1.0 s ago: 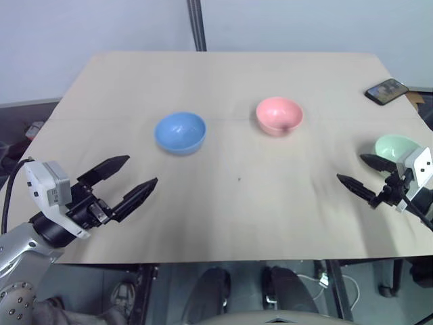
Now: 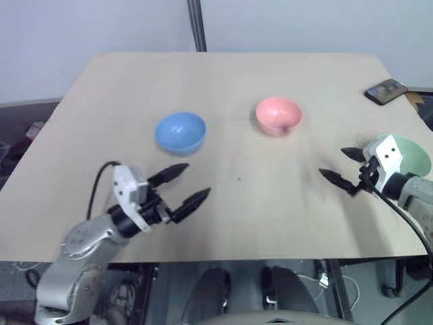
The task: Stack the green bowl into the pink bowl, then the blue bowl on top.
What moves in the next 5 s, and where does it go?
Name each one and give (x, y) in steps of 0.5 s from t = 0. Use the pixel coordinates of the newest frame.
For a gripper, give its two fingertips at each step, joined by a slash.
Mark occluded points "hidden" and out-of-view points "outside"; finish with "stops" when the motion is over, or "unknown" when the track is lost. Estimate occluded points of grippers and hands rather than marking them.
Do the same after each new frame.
pink bowl: (279, 116) (276, 116) (272, 115) (273, 122) (271, 159) (272, 166) stops
green bowl: (402, 156) (399, 154) (395, 152) (398, 154) (401, 156) (401, 156) (401, 156) (407, 153) (408, 156) (409, 156) (412, 143)
left gripper: (189, 165)/(210, 189) (194, 168)/(214, 197) (179, 169)/(202, 194) (173, 176)/(197, 206) (173, 173)/(197, 202) (185, 175)/(205, 208) (200, 177)/(214, 215) stops
right gripper: (341, 149)/(319, 169) (336, 133)/(314, 152) (288, 124)/(276, 144) (267, 135)/(265, 143) (270, 178)/(268, 185) (316, 159)/(305, 167) (374, 131)/(352, 140) (389, 142)/(365, 149) (390, 140)/(371, 145) (391, 144)/(377, 148) (391, 139)/(384, 142)

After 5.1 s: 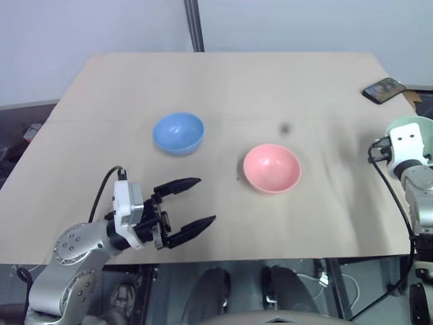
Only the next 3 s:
green bowl: (413, 139) (294, 145) (274, 166) stops
blue bowl: (179, 133) (179, 133) (179, 133) (178, 132) (196, 120) (244, 123) (276, 153)
left gripper: (201, 179)/(216, 216) (181, 161)/(203, 186) (168, 147)/(194, 167) (163, 132)/(184, 147) (192, 131)/(203, 143) (238, 134)/(243, 149) (266, 145)/(262, 169)
right gripper: (390, 138)/(385, 141) (284, 152)/(274, 162) (268, 159)/(262, 179) (276, 138)/(266, 164) (287, 132)/(274, 156) (320, 136)/(301, 154) (344, 143)/(323, 158)

